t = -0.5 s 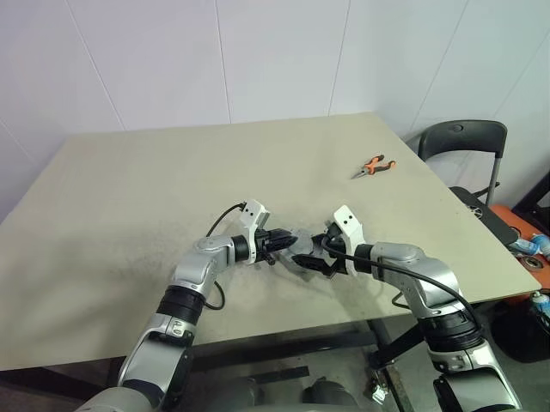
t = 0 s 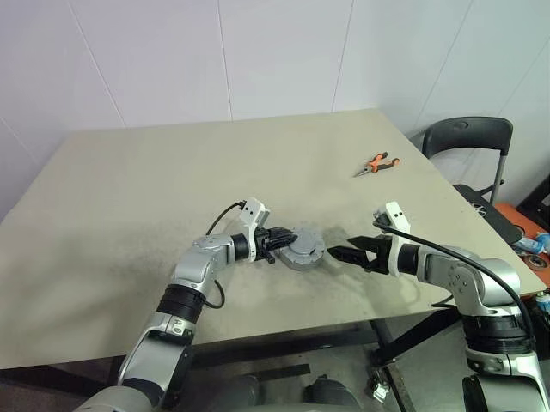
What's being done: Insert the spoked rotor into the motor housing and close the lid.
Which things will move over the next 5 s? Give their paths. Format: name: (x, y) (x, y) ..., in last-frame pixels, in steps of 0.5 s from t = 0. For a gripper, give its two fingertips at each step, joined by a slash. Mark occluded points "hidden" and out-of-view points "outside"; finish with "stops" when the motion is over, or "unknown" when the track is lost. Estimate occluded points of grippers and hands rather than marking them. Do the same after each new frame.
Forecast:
round gray motor housing with lid: (302, 248) (302, 247) (301, 246) (300, 240) (299, 238) (296, 236) (289, 235) (285, 217) (278, 197) (271, 192) (268, 193)
left gripper: (297, 237)/(293, 233) (295, 238)/(291, 234) (292, 239)/(288, 234) (289, 240)/(284, 236) (289, 241)/(284, 237) (277, 220)/(273, 219) (250, 175)/(246, 180) (238, 184)/(234, 191) (233, 184)/(229, 192) (249, 195)/(245, 205) (263, 184)/(258, 200)
right gripper: (327, 250)/(347, 239) (316, 247)/(331, 244) (306, 244)/(315, 249) (302, 233)/(303, 247) (302, 229)/(303, 244) (299, 225)/(301, 241) (295, 224)/(296, 239) (292, 207)/(293, 222) (286, 184)/(287, 200) (279, 179)/(281, 195) (274, 179)/(277, 196)

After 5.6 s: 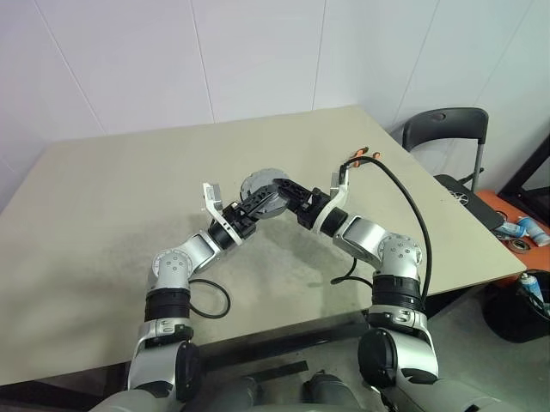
round gray motor housing with lid: (266, 193) (266, 191) (266, 190) (266, 190) (258, 189) (212, 177) (176, 180) (168, 197) (158, 220) (145, 226) (130, 226)
left gripper: (277, 186)/(269, 202) (274, 184)/(267, 200) (271, 182)/(265, 197) (271, 183)/(265, 198) (263, 181)/(257, 196) (217, 168)/(214, 184) (182, 171)/(180, 186) (175, 189)/(173, 203) (166, 211)/(164, 224) (151, 215)/(149, 229) (103, 207)/(99, 219)
right gripper: (273, 179)/(276, 196) (273, 178)/(275, 194) (272, 177)/(275, 193) (272, 176)/(277, 196) (278, 177)/(285, 198) (290, 179)/(298, 197) (280, 189)/(289, 206) (281, 195)/(291, 211) (282, 198)/(293, 213) stops

